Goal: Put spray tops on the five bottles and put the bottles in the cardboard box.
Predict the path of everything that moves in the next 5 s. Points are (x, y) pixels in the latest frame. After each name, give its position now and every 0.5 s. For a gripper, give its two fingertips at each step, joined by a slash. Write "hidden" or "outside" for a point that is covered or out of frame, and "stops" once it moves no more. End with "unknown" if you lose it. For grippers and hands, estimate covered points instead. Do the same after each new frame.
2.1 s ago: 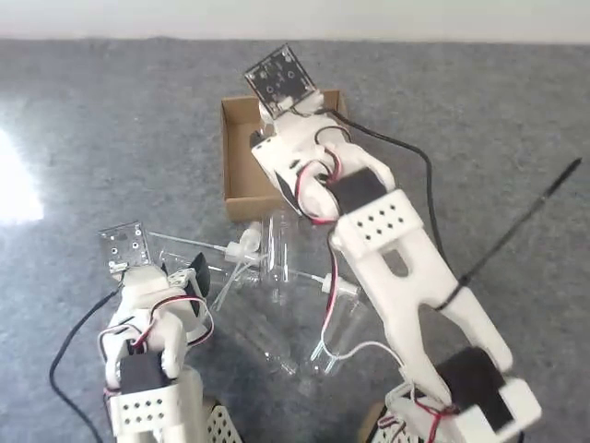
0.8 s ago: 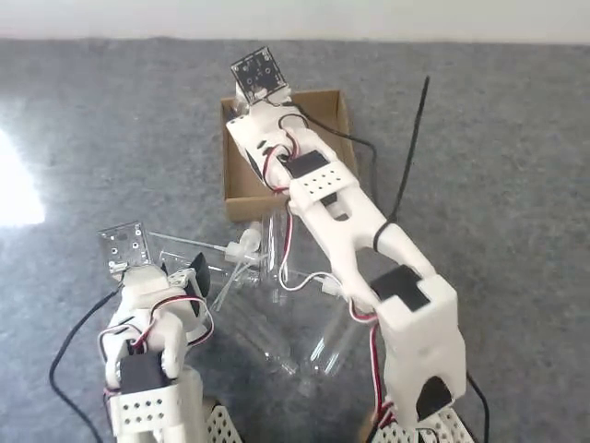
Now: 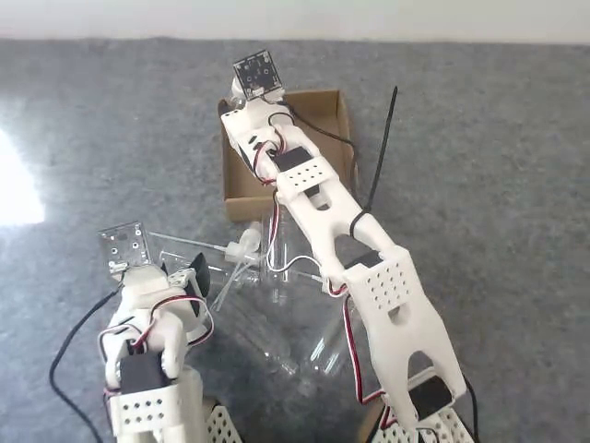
right gripper: (222, 102)/(253, 95) (220, 103)/(251, 96) (221, 105)/(251, 98) (228, 120)/(256, 111) (234, 133)/(261, 121) (234, 136)/(260, 123) (233, 139)/(259, 125) (234, 141)/(260, 125) (235, 142)/(261, 123) stops

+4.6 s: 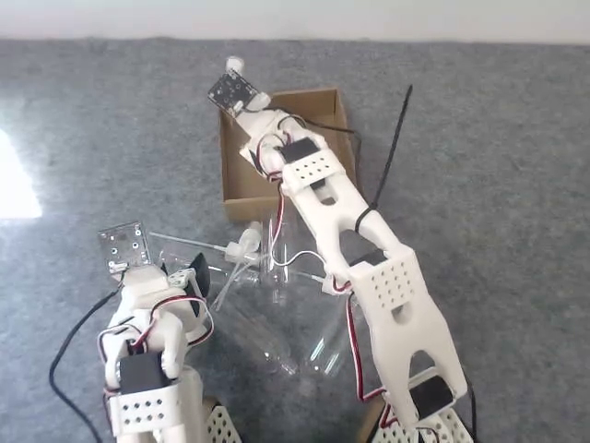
right gripper: (236, 143)/(263, 122) (239, 145)/(266, 123) (242, 147)/(269, 125) (245, 151)/(272, 129) (251, 166)/(278, 145) (257, 180)/(285, 160) (262, 195)/(290, 176) (261, 213)/(290, 195) (261, 231)/(291, 214) (260, 249)/(292, 234) (263, 261)/(295, 247)

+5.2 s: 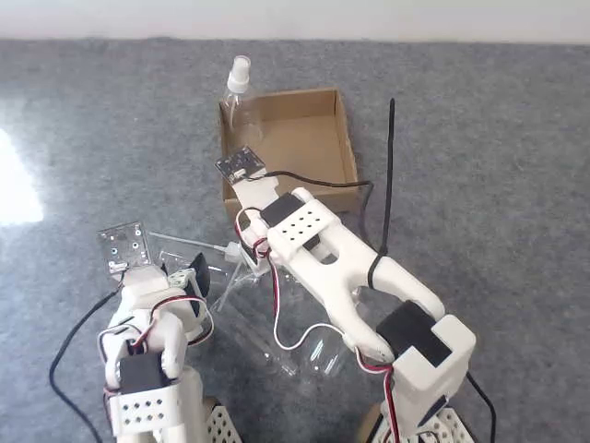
clear plastic bottle: (284, 257) (284, 256) (293, 253) (323, 243) (352, 233) (380, 228) (402, 234) (413, 244) (412, 257) (407, 271) (406, 274)
white spray top with tube: (246, 254) (255, 254) (263, 254) (269, 255) (276, 255) (280, 256) stops
right gripper: (266, 262)/(297, 249) (269, 261)/(296, 249) (279, 255)/(304, 246) (311, 240)/(336, 239) (343, 224)/(368, 232) (373, 215)/(396, 230) (397, 222)/(413, 243) (413, 231)/(421, 256) (418, 244)/(422, 275) (420, 254)/(425, 295) (423, 256)/(430, 300)

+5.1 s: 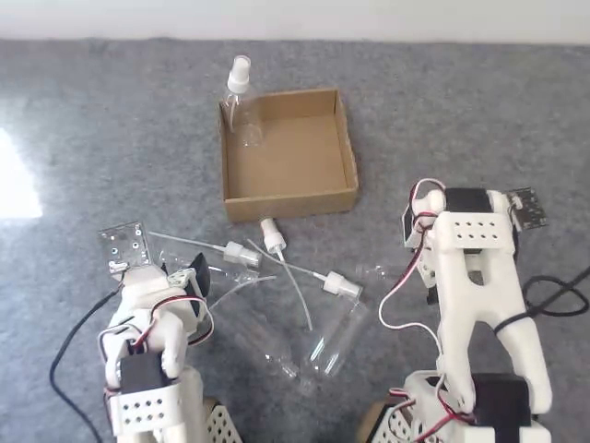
clear plastic bottle: (406, 274) (406, 274) (406, 274) (406, 274) (406, 274) (406, 274) (406, 274) (407, 274) (411, 275) (417, 274) (423, 272)
right gripper: (423, 256)/(431, 301) (412, 247)/(431, 293) (407, 253)/(437, 279) (401, 260)/(443, 264) (396, 271)/(435, 253) (390, 285)/(416, 253) (389, 294)/(405, 257) (392, 298)/(405, 260) (398, 297)/(411, 261) (405, 296)/(422, 260) (413, 294)/(433, 259)

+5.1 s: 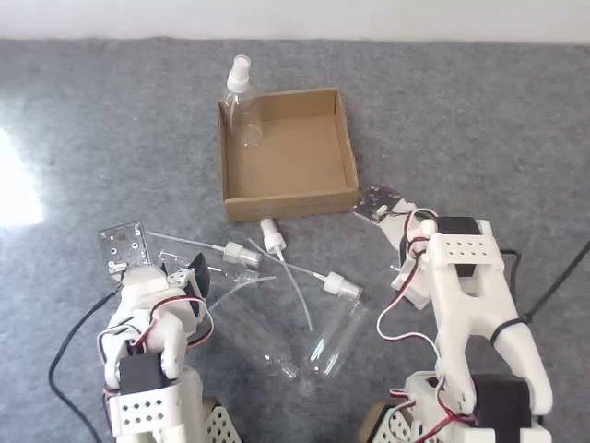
clear plastic bottle: (424, 272) (425, 272) (426, 272) (425, 272) (423, 267) (409, 259) (399, 252) (398, 245) (398, 238) (395, 246) (405, 237)
right gripper: (415, 293)/(435, 259) (414, 295)/(431, 259) (414, 293)/(429, 259) (414, 289)/(428, 259) (412, 282)/(428, 255) (398, 272)/(417, 250) (385, 260)/(409, 241) (378, 244)/(407, 229) (371, 225)/(406, 216) (369, 234)/(404, 224) (383, 226)/(418, 220)

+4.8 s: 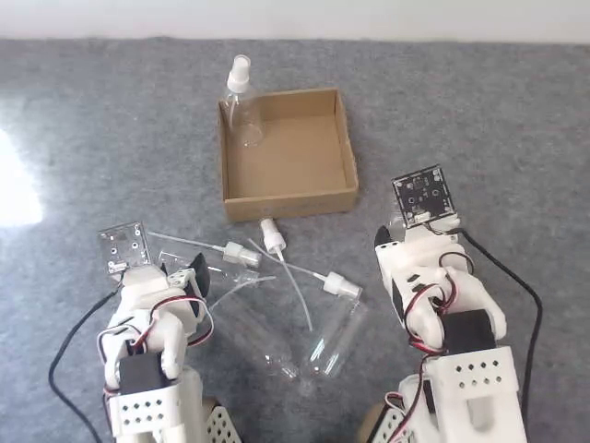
left gripper: (162, 264)/(201, 253) (162, 264)/(201, 253) (155, 259)/(195, 250) (139, 247)/(182, 243) (119, 222)/(168, 220) (149, 222)/(198, 229) (190, 237)/(241, 245) (222, 248)/(272, 256) (239, 248)/(281, 255) (252, 246)/(284, 251) (260, 246)/(289, 251)

